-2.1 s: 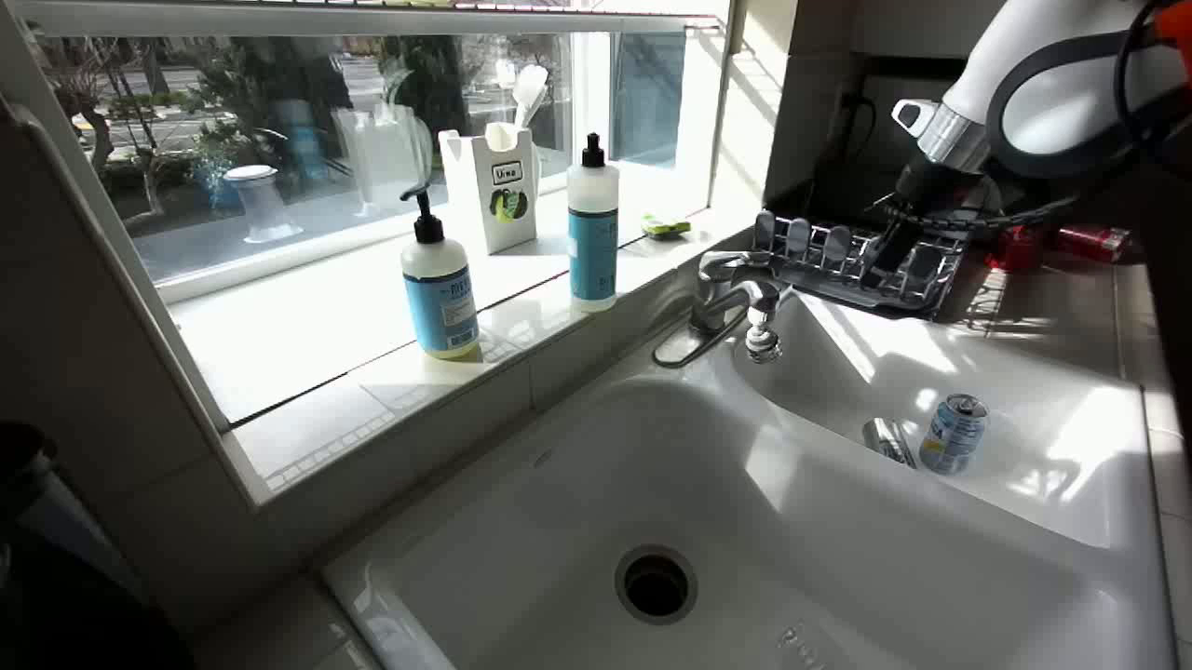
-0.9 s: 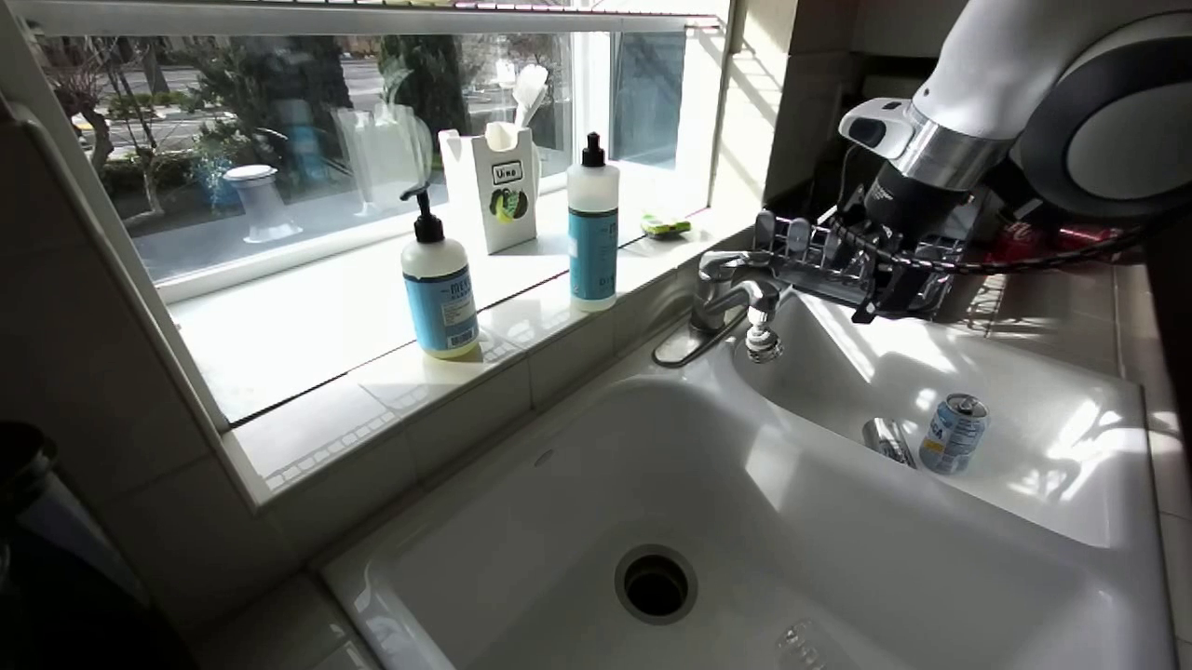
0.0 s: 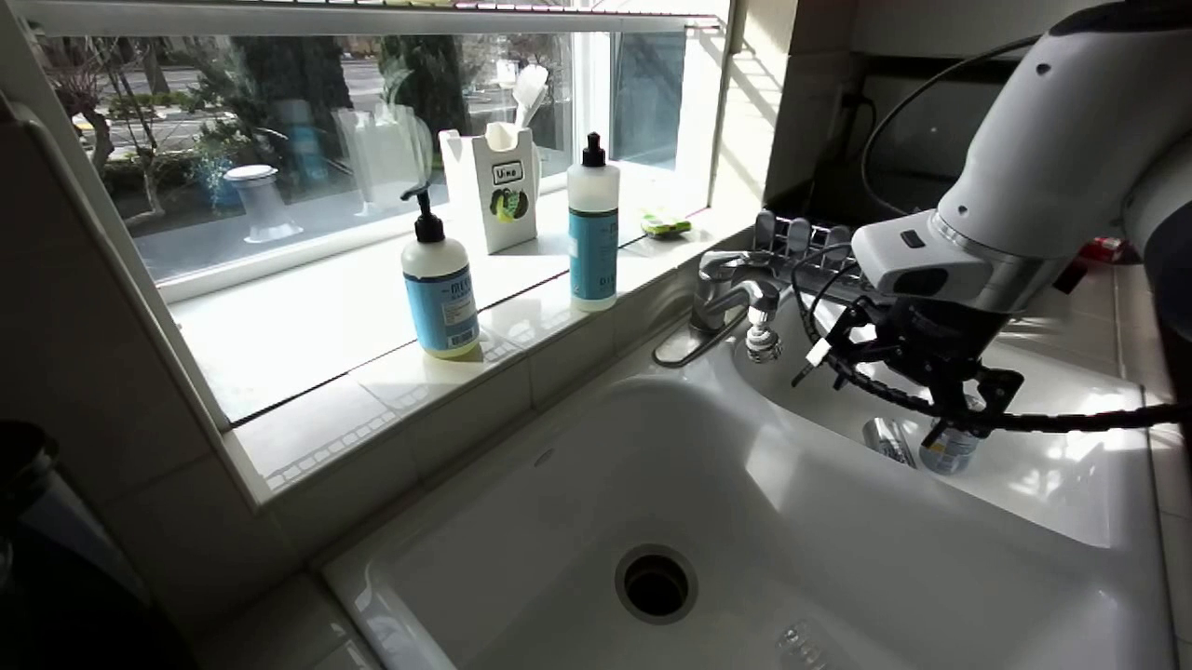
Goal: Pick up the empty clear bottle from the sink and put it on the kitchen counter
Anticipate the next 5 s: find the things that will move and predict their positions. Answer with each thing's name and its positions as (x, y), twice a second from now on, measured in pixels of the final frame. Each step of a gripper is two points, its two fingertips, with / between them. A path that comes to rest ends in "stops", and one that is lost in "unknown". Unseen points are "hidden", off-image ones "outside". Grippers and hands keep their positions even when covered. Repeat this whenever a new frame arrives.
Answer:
gripper: (843, 388)/(925, 439) (841, 396)/(927, 445) (818, 505)/(924, 555) (806, 587)/(918, 643) (804, 582)/(915, 638) (781, 595)/(883, 654) (781, 604)/(877, 660) (794, 613)/(888, 645) (796, 621)/(890, 646) outside outside

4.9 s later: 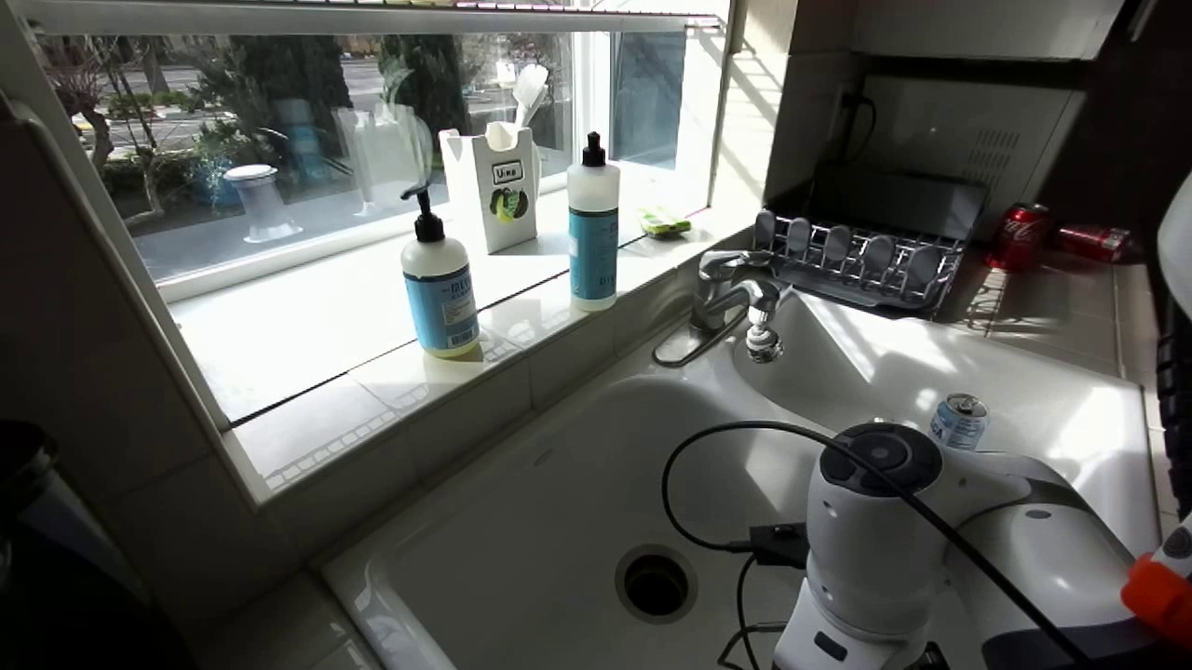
clear plastic bottle: hidden hidden hidden hidden hidden hidden (665, 664) (643, 659) (630, 655) (646, 657) hidden
gripper: outside outside outside outside outside outside outside outside (648, 638)/(664, 668) (652, 658)/outside outside

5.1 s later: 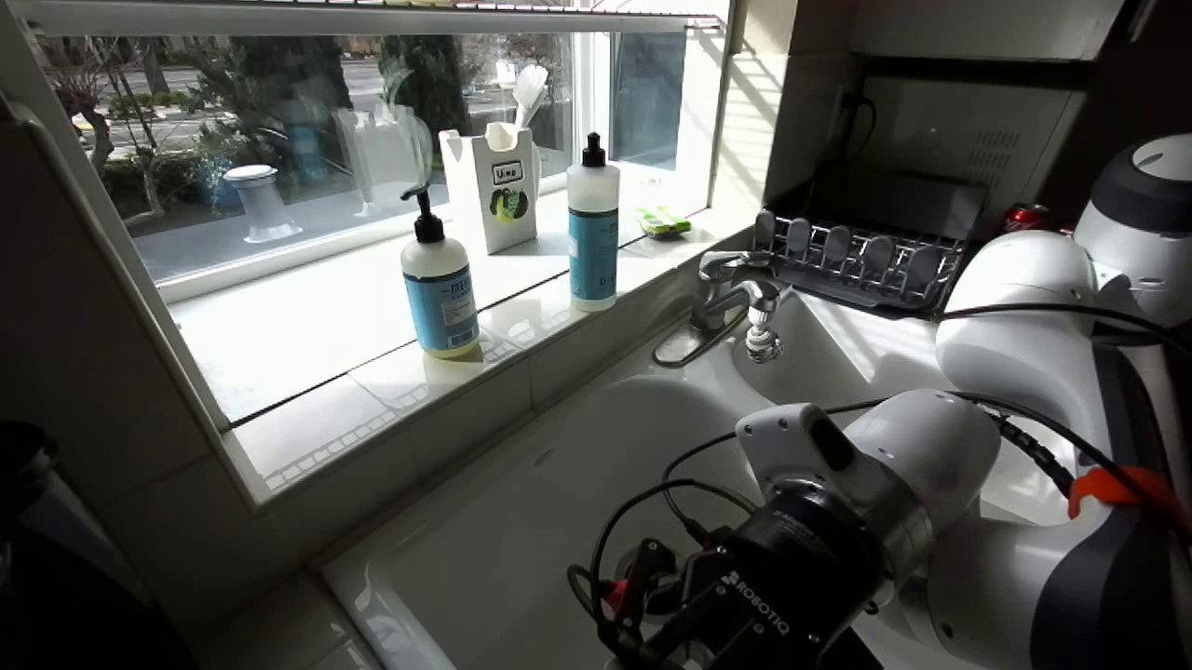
gripper: outside outside outside outside outside outside (507, 638)/outside (535, 584)/outside (561, 579)/outside (570, 610)/outside (561, 589)/outside

